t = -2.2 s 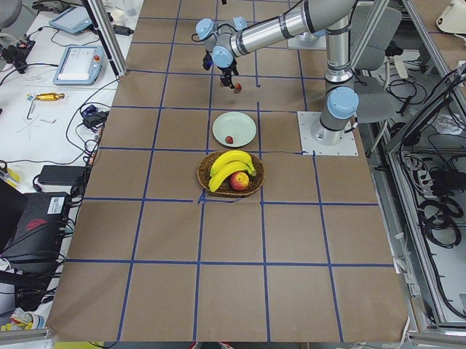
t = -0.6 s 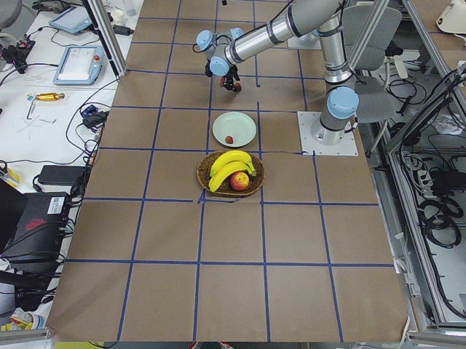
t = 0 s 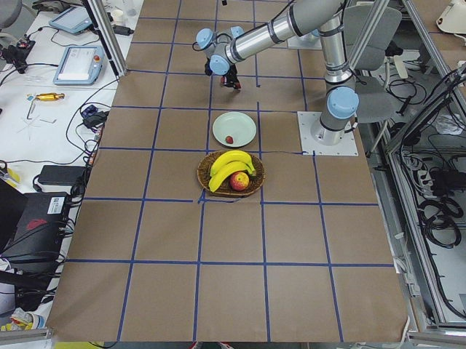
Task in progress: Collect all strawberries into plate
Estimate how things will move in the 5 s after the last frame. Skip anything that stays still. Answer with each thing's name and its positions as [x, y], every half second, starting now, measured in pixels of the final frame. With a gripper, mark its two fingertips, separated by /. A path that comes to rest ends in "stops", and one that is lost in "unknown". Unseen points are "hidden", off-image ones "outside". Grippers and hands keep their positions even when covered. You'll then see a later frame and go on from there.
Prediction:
red strawberry: [237, 87] [231, 88] [231, 99] [236, 116] [242, 133] [245, 139] [246, 137] stops
robot's left gripper: [237, 89]/[238, 84] [231, 87]/[232, 83] [226, 106]/[228, 102] [227, 123]/[230, 118] [223, 126]/[230, 113] [216, 112]/[221, 98] [214, 92]/[215, 79] [218, 78]/[216, 65] [221, 79]/[218, 66] [223, 84]/[221, 72] [223, 86]/[221, 75]

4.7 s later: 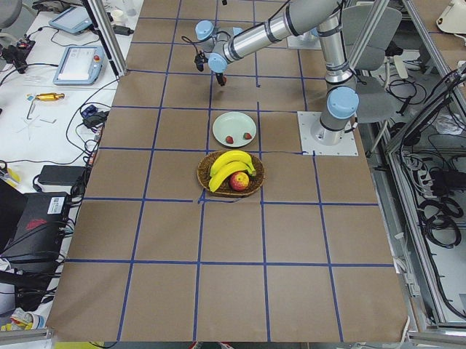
red strawberry: [223, 80] [223, 80] [223, 80] [222, 81] [220, 82] [221, 91] [225, 107] [229, 123] [237, 126] stops
robot's left gripper: [223, 85]/[221, 74] [223, 86]/[222, 76] [224, 84]/[223, 79] [222, 81]/[221, 77] [220, 81]/[219, 77] [219, 95]/[219, 91] [224, 116]/[225, 111] [228, 127]/[230, 122] [224, 129]/[228, 115] [214, 116]/[217, 103] [207, 91]/[209, 78]

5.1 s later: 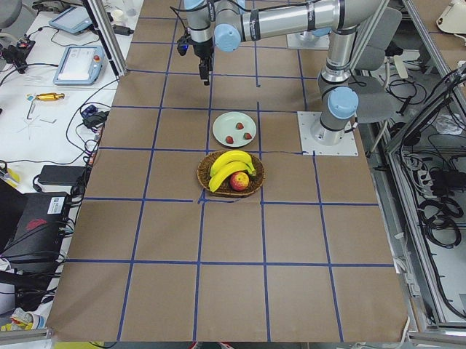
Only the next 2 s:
robot's left gripper: [208, 85]/[210, 73] [217, 66]/[220, 53] [222, 61]/[225, 47] [219, 64]/[222, 51] [219, 65]/[222, 51]

